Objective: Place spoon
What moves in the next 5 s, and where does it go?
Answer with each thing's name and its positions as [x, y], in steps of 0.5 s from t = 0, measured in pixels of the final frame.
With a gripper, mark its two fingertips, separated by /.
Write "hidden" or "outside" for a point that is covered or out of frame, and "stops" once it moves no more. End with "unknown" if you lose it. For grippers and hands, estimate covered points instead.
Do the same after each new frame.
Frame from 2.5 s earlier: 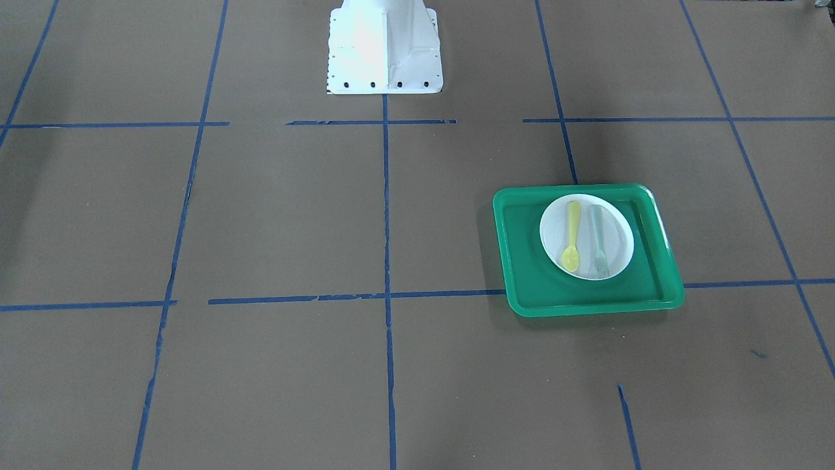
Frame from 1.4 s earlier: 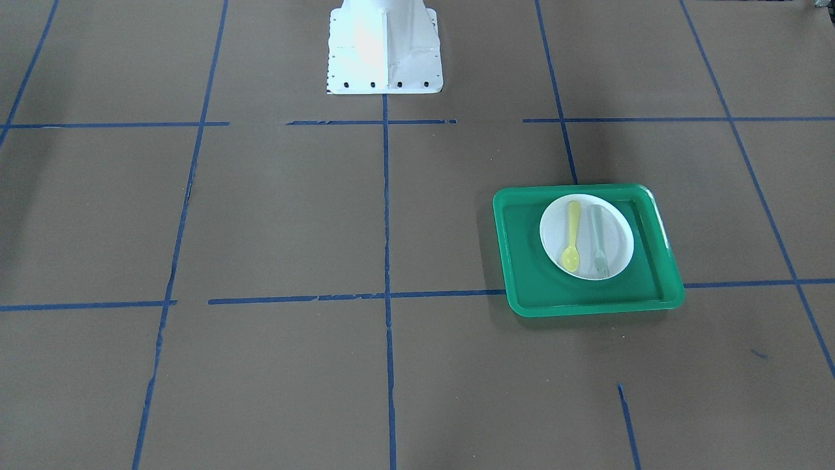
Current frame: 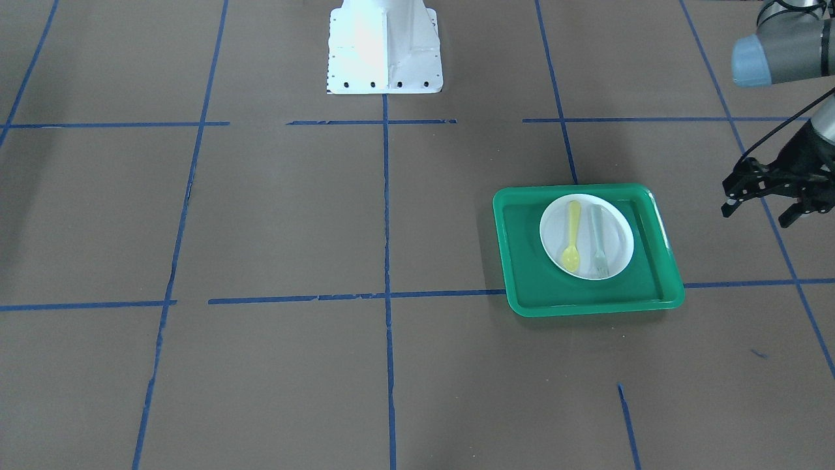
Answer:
robot's left gripper: [798, 226]/[743, 215] [674, 245]/[622, 237] [611, 243]/[565, 234] [591, 242]/[562, 236] [579, 240]/[557, 236] [581, 242]/[559, 238] [577, 242]/[563, 239] [577, 242]/[564, 239] [576, 241]/[565, 239] [574, 237]/[565, 236] [581, 235]/[572, 234]

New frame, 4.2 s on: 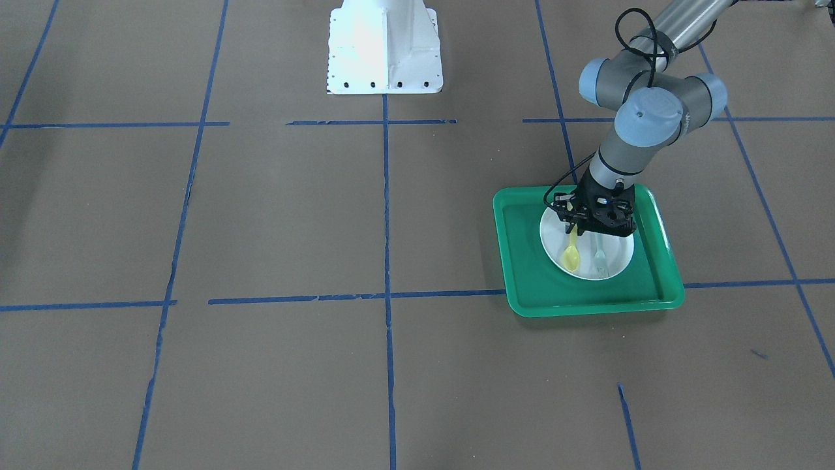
yellow plastic spoon: [571, 240] [579, 245] [587, 250] [564, 253] [541, 252] [531, 250] [521, 248] stops
robot's left gripper: [577, 241]/[565, 239] [572, 233]/[564, 231] [590, 241]/[581, 241] [566, 252]/[557, 253] [531, 246]/[522, 247] [525, 242]/[513, 244] [534, 240]/[511, 243] [606, 239]/[556, 242] [777, 230]/[715, 225] outside outside

